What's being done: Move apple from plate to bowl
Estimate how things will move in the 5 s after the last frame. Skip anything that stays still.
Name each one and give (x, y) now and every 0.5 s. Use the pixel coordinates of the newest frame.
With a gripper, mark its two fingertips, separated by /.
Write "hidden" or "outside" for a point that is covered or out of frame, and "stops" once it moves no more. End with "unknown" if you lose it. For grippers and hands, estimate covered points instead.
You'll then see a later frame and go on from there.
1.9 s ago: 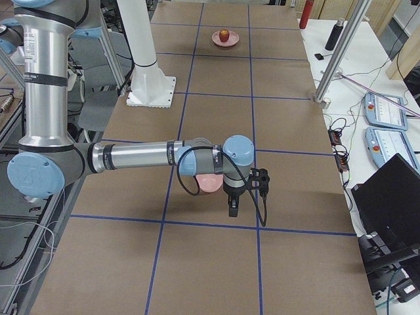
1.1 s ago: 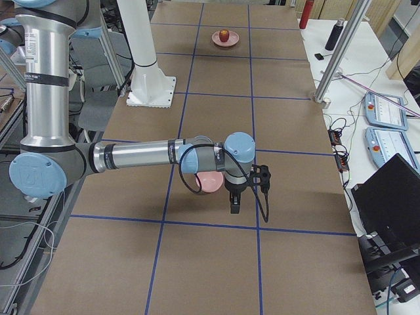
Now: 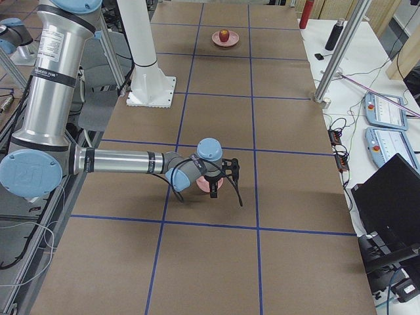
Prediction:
pink bowl: (209, 180) (207, 182) (214, 170) (225, 140) (231, 102) (230, 89) (228, 88) stops
robot's left gripper: outside/(228, 2) outside/(227, 2) outside/(226, 2) outside/(226, 2) outside/(226, 2) outside/(225, 3) outside/(225, 3) outside/(225, 2) outside/(229, 1) outside/(233, 1) (236, 7)/(231, 11)
robot's right gripper: (214, 177)/(215, 195) (205, 189)/(205, 197) (212, 183)/(212, 184) (230, 143)/(229, 144) (230, 105)/(230, 105) (227, 93)/(227, 94) (223, 95)/(223, 96) (225, 92)/(224, 95) (244, 83)/(240, 96) (263, 112)/(263, 127) (252, 162)/(257, 181)

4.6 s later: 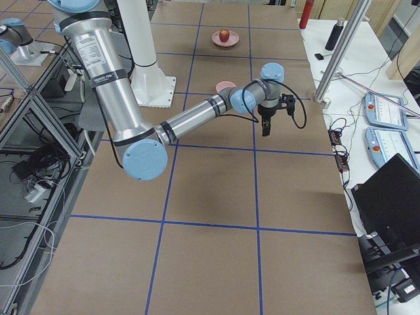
red-yellow apple: (224, 36) (224, 36) (224, 36) (224, 36) (224, 36) (224, 36) (224, 35) (224, 34) (225, 47) (225, 63) (225, 75)
robot's left gripper: outside/(233, 2) (236, 8)/(231, 12) (233, 19)/(229, 23) (228, 31)/(224, 36) (226, 34)/(222, 40) (226, 38)/(222, 44) (227, 40)/(223, 45) (226, 39)/(222, 43) (227, 48)/(226, 52) (225, 66)/(225, 72) (226, 78)/(227, 85)
robot's right gripper: (263, 119)/(264, 134) (249, 170)/(254, 189) (232, 195)/(239, 217) (229, 198)/(235, 219) stops

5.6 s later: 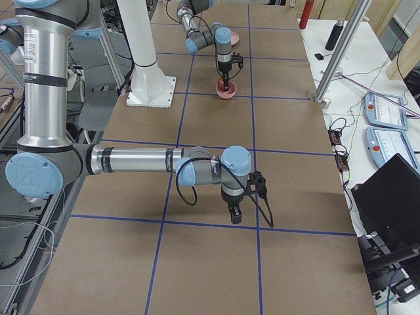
robot's left gripper: (225, 86)/(226, 93) (225, 86)/(225, 94) (225, 84)/(225, 92) (226, 65)/(223, 73) (231, 29)/(225, 36) (231, 3)/(226, 9) outside/(221, 2) outside/(220, 0) outside stops

